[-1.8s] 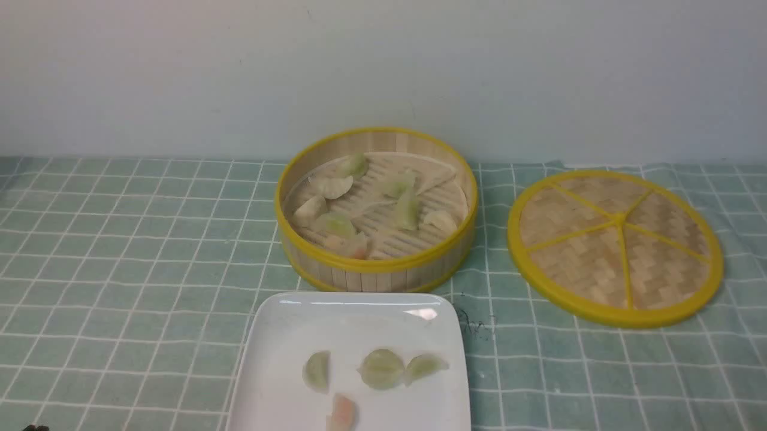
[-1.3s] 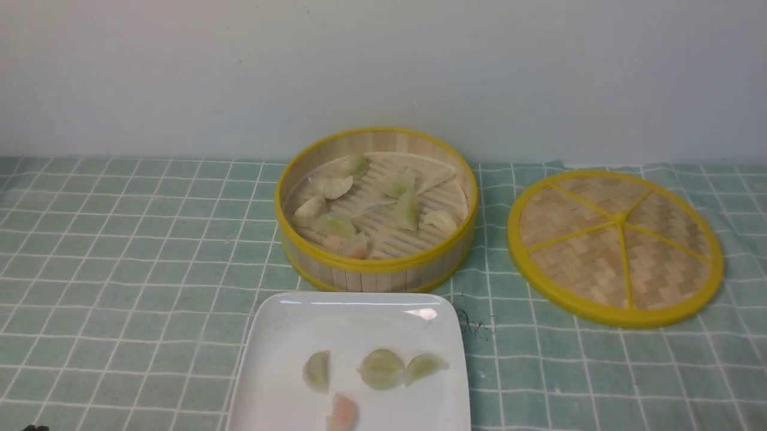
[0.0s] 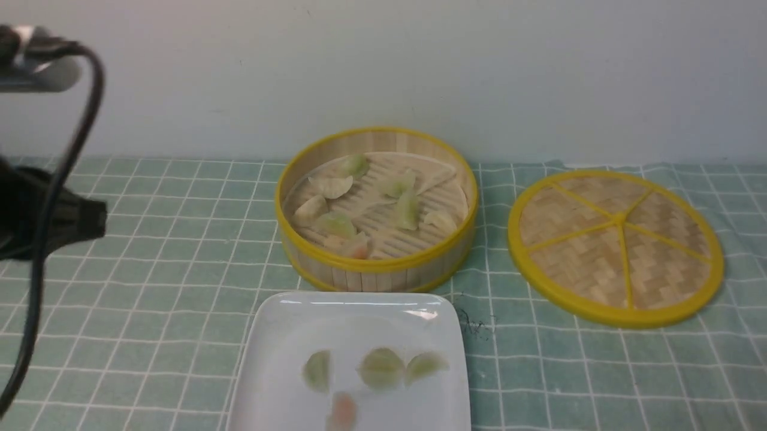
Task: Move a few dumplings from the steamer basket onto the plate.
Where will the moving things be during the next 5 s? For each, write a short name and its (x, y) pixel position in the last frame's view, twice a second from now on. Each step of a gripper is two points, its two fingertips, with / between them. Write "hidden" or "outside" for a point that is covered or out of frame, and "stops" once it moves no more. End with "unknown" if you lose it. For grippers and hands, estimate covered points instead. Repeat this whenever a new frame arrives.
white dumpling: (310, 210) (310, 210) (310, 210) (308, 211) (291, 165) (256, 178) (241, 363) (285, 409) (290, 417) stops
robot's left gripper: (92, 220)/(92, 220) (266, 144)/(266, 144) (310, 181)/(326, 189) (309, 196)/(331, 208) (306, 172)/(320, 178) (252, 80)/(272, 88) (259, 358)/(276, 368) (293, 393)/(321, 412) (322, 213)/(330, 216) (335, 164)/(345, 168) (324, 199)/(356, 218)

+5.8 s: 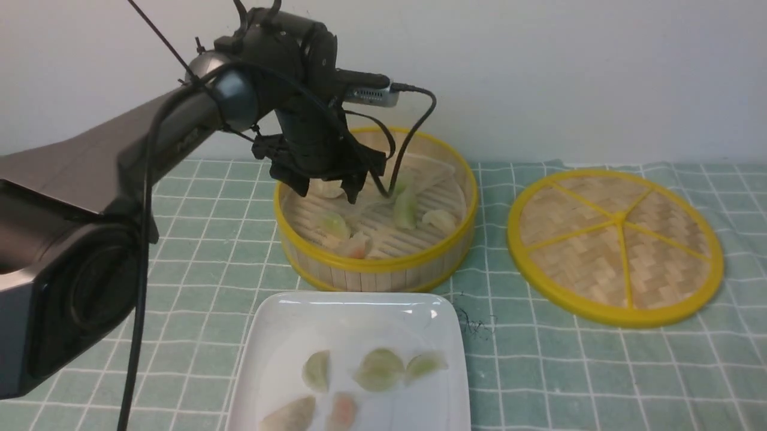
green dumpling: (334, 225) (331, 206) (327, 187) (324, 168) (329, 378) (372, 411) (400, 417) stops
robot's left gripper: (309, 190)/(349, 195) (312, 226)/(349, 226) (321, 153)/(354, 156) (309, 167)/(348, 174) (320, 369)/(355, 388) (343, 391)/(391, 421) (359, 292)/(368, 297) (209, 223)/(209, 223) (71, 308)/(71, 308) (104, 354)/(104, 354) (35, 429)/(35, 429)

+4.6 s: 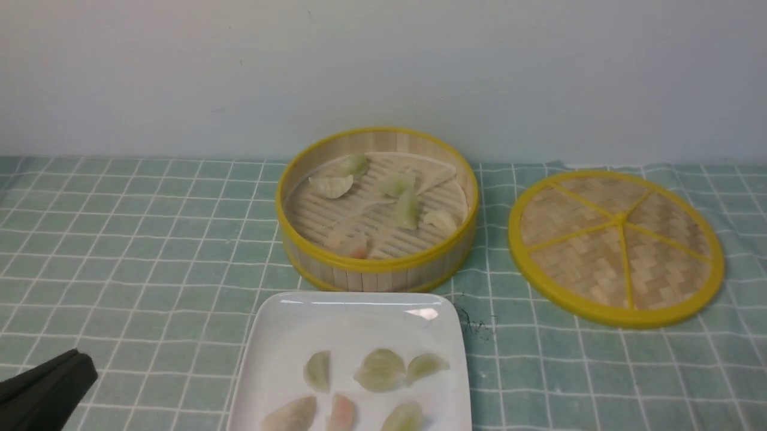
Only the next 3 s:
robot's left gripper: (93, 369)/(93, 369) outside outside outside outside stops

